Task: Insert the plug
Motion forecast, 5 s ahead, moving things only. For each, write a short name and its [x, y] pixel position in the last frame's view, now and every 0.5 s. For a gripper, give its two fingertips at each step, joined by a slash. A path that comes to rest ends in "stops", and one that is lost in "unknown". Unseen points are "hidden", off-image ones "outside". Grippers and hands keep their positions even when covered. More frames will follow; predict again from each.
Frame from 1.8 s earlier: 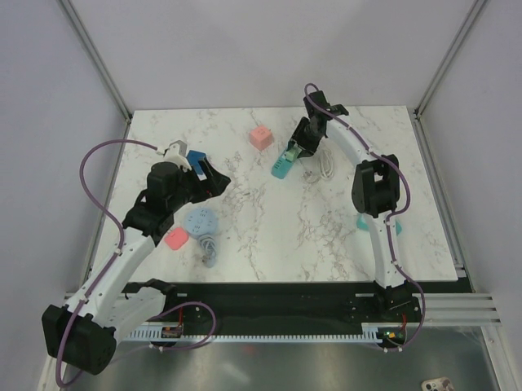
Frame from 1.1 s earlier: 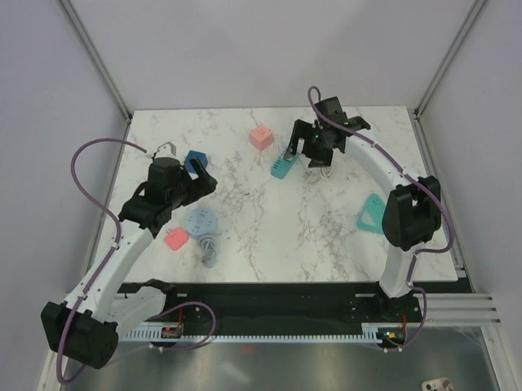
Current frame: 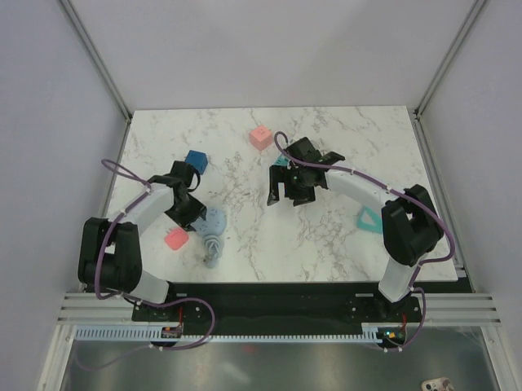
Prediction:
flat pink plug: [176, 239] [176, 239] [176, 239] [176, 239] [177, 238] [182, 236] [195, 213] [214, 188] [227, 184] hidden hidden
round light blue power socket: [210, 222] [245, 226] stops
robot's left gripper: [194, 229]/[203, 219] [225, 207]/[236, 200] [180, 232]/[195, 212] [172, 244]/[189, 223] [169, 250]/[186, 230] [176, 244]/[187, 229] [192, 212]/[202, 196] [217, 196]/[226, 179] [228, 189]/[235, 171] [234, 191]/[240, 171] [237, 193]/[241, 173]
robot's right gripper: [269, 203]/[293, 204] [269, 203]/[293, 203] [271, 201]/[295, 200] [272, 203]/[296, 202] [272, 204]/[296, 202] [272, 205]/[296, 203] [270, 201]/[293, 202] [261, 177]/[281, 179] [239, 189]/[259, 187] [227, 179]/[248, 176] [228, 180]/[235, 179]

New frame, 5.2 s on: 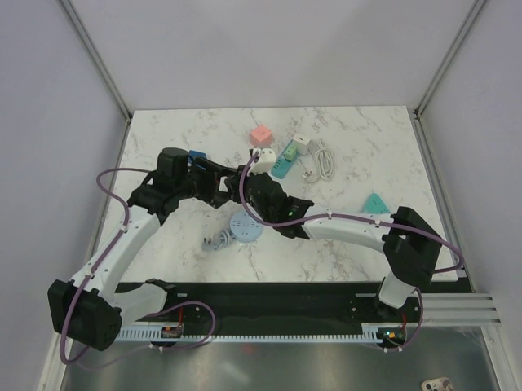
flat pink plug: hidden hidden hidden hidden [250, 171] [267, 186] [263, 207] [276, 214] [292, 213] [279, 214] [263, 214]
robot's left gripper: [236, 192]/[240, 172] [235, 189]/[237, 168] [235, 188]/[237, 168] [236, 191]/[238, 170] [225, 193]/[237, 171] [211, 189]/[227, 176] [219, 216]/[231, 201] [226, 228]/[226, 227] [245, 237]/[247, 235] [225, 214]/[234, 204] [222, 206]/[234, 198]
robot's right gripper: [227, 179]/[233, 178] [223, 173]/[235, 173] [224, 172]/[242, 171] [229, 173]/[233, 172] [247, 166]/[252, 166] [258, 185]/[263, 184] [258, 211]/[262, 211] [267, 209]/[272, 209] [290, 210]/[295, 209] [272, 218]/[277, 217] [256, 213]/[260, 212]

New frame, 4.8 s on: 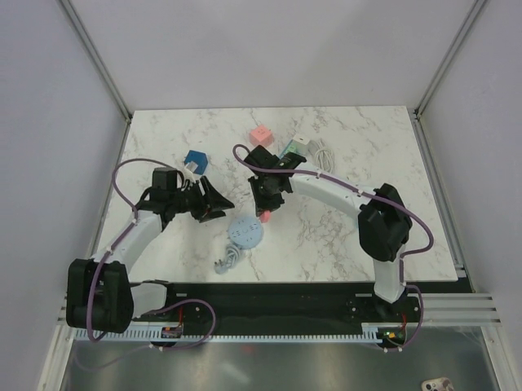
flat pink plug: [264, 214] [262, 214] [260, 217] [257, 221] [256, 222] [256, 222] [256, 222] [256, 224] [255, 226] [253, 227] [249, 224]
robot's left gripper: [224, 213]/[233, 205] [219, 206]/[234, 201] [211, 207]/[229, 203] stops
robot's right gripper: [259, 214]/[263, 213] [256, 214]/[260, 213] [253, 217]/[257, 216] [254, 224]/[258, 223] [251, 224]/[255, 223] [251, 223]/[256, 222] [251, 225]/[255, 223] [251, 226]/[255, 225] [250, 227]/[254, 226] [249, 229]/[253, 228] [237, 225]/[250, 222]

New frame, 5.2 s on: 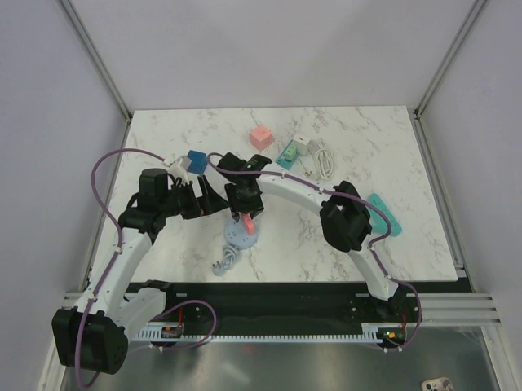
dark blue cube plug: [196, 162] [196, 162] [196, 162] [196, 162] [196, 162] [196, 162] [196, 162] [198, 162] [217, 163] [237, 163] [253, 158]
robot's left gripper: [209, 208]/[228, 204] [206, 206]/[226, 202] [204, 199]/[223, 194] [203, 199]/[222, 192] [196, 184]/[217, 175] [188, 163]/[210, 154] [185, 165]/[203, 147] [191, 169]/[206, 155] [201, 171]/[214, 162] [233, 167]/[243, 155] [251, 167]/[254, 151]
robot's right gripper: [237, 220]/[251, 217] [239, 208]/[257, 205] [247, 203]/[254, 202] [253, 217]/[254, 217] [251, 206]/[266, 202] [267, 209]/[294, 202] [268, 208]/[295, 200] [268, 207]/[295, 199] [278, 198]/[305, 190] [280, 182]/[309, 176] [259, 159]/[285, 166]

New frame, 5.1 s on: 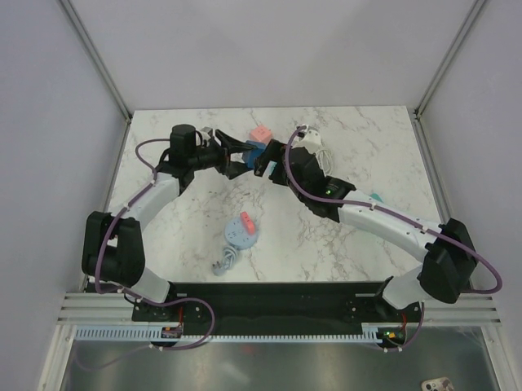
dark blue cube plug: [256, 156] [262, 158] hidden [387, 187] [394, 202] [400, 216] [400, 219] [400, 217] [401, 215] [401, 214] [406, 208]
robot's left gripper: [254, 165]/[256, 148] [259, 168]/[261, 150] [259, 173]/[262, 147] [245, 191]/[259, 175] [235, 206]/[253, 201] [233, 209]/[251, 206] stops
robot's right gripper: [255, 160]/[281, 166] [250, 159]/[275, 163] [254, 160]/[273, 162] [343, 161]/[360, 170] [379, 201]/[396, 213] [387, 211]/[403, 225] [390, 213]/[405, 228] [392, 211]/[405, 227] [391, 207]/[403, 223] [397, 208]/[404, 226] [401, 199]/[408, 218]

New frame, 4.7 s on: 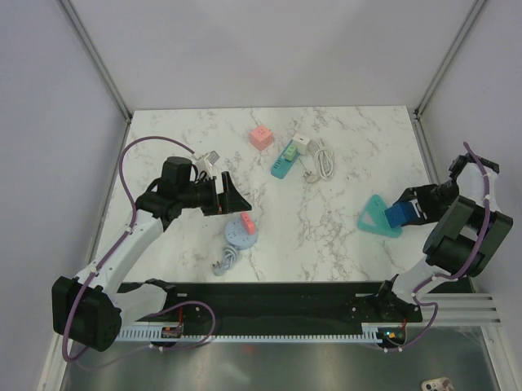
dark blue cube plug: [400, 214] [406, 210] [405, 215] [404, 219] [403, 218] [401, 218] [397, 217] [393, 216] [390, 214] [388, 212] [386, 210]
teal triangular power socket: [378, 219] [378, 219] [378, 219] [378, 219] [378, 219] [378, 219] [374, 218] [372, 216] [370, 214] [368, 211] [367, 209]
robot's right gripper: [395, 206]/[402, 224] [406, 200]/[411, 218] [402, 209]/[406, 227] [401, 211]/[404, 228] [399, 209]/[403, 227] [397, 209]/[402, 227] [390, 209]/[396, 226] [387, 209]/[394, 227] [382, 213]/[388, 230] [380, 208]/[387, 226] [383, 183]/[393, 210]

